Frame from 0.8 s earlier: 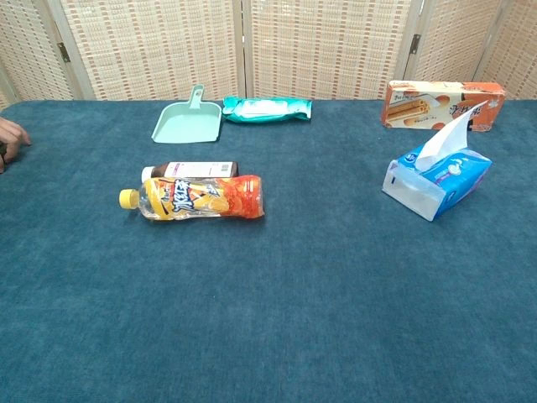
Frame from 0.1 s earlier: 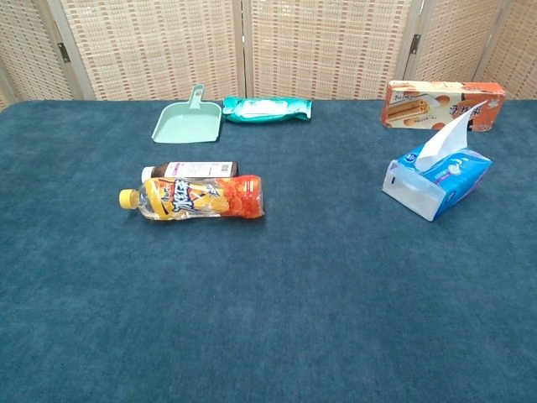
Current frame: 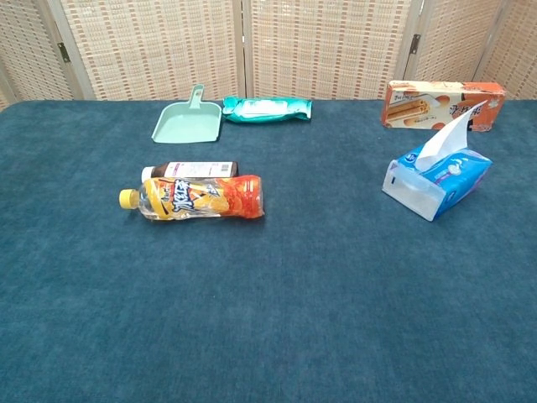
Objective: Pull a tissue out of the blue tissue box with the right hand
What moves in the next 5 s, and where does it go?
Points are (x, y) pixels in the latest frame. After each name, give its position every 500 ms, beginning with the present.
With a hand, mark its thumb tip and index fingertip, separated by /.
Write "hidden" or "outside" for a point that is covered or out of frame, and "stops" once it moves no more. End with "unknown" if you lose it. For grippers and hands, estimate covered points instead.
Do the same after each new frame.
white tissue: (446, 141) (446, 141) (446, 141) (448, 146) (450, 149) (471, 117) (484, 164) (511, 274) (516, 317) (518, 316) (520, 338)
right robot hand: outside (483, 164)/(455, 81) (469, 163)/(445, 94) (455, 152)/(450, 121) (452, 140)/(460, 134) (488, 92)/(494, 82) outside outside outside outside outside

